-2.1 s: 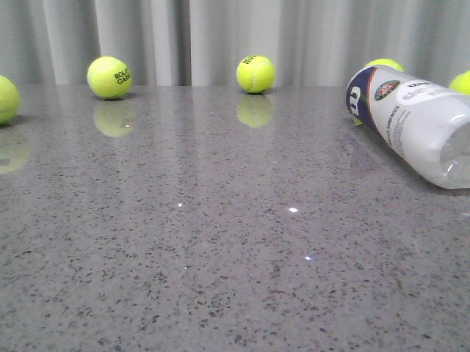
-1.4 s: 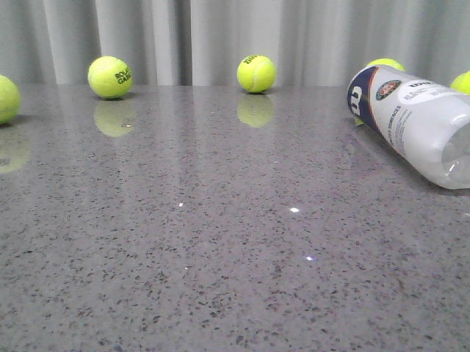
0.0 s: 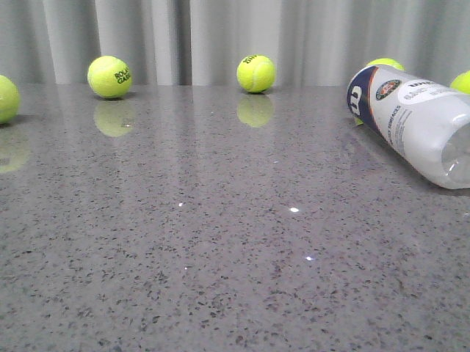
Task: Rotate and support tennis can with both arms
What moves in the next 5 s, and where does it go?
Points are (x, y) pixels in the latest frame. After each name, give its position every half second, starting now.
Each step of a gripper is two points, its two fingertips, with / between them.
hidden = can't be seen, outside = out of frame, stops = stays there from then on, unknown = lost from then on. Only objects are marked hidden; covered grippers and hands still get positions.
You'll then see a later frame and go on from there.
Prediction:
Wilson tennis ball can: (418, 122) (419, 115) (422, 100) (409, 74) (329, 32) (258, 99) (255, 116) (255, 118) (255, 119) stops
robot's right gripper: outside (410, 35)/outside (382, 105)/(438, 109) (382, 55)/(426, 57) (285, 26)/(299, 5) (240, 121)/(240, 94) (240, 130)/(240, 98) (241, 125)/(241, 92) (245, 121)/(244, 89) (248, 108)/(246, 76) (252, 112)/(249, 81)

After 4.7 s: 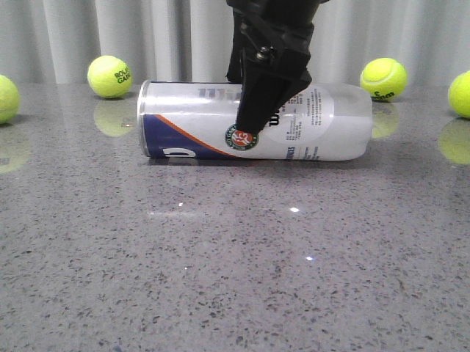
robot's right gripper: (248, 108)/(246, 76) (253, 113)/(250, 82) (258, 98)/(254, 67) outside outside outside outside outside outside stops

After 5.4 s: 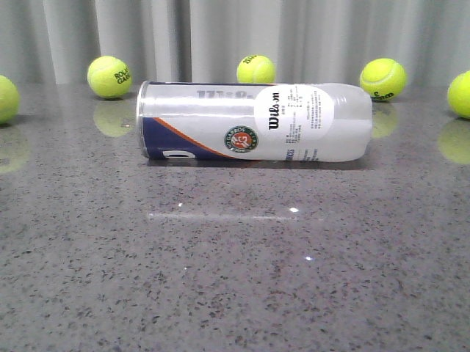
Wilson tennis ball can: (255, 122) (255, 122) (255, 122) (255, 122) (257, 122) (242, 93) (216, 46) (108, 58) (0, 69) (8, 64) (16, 59)
robot's left gripper: outside outside (4, 51)/(44, 6) (85, 93)/(113, 48) (149, 115)/(177, 69) (176, 86)/(179, 81) outside outside outside outside outside

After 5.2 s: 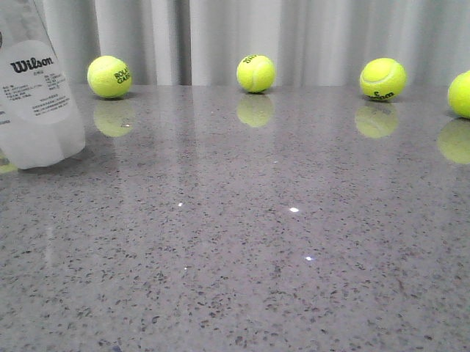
Wilson tennis ball can: (19, 56) (34, 62) (35, 62) stops

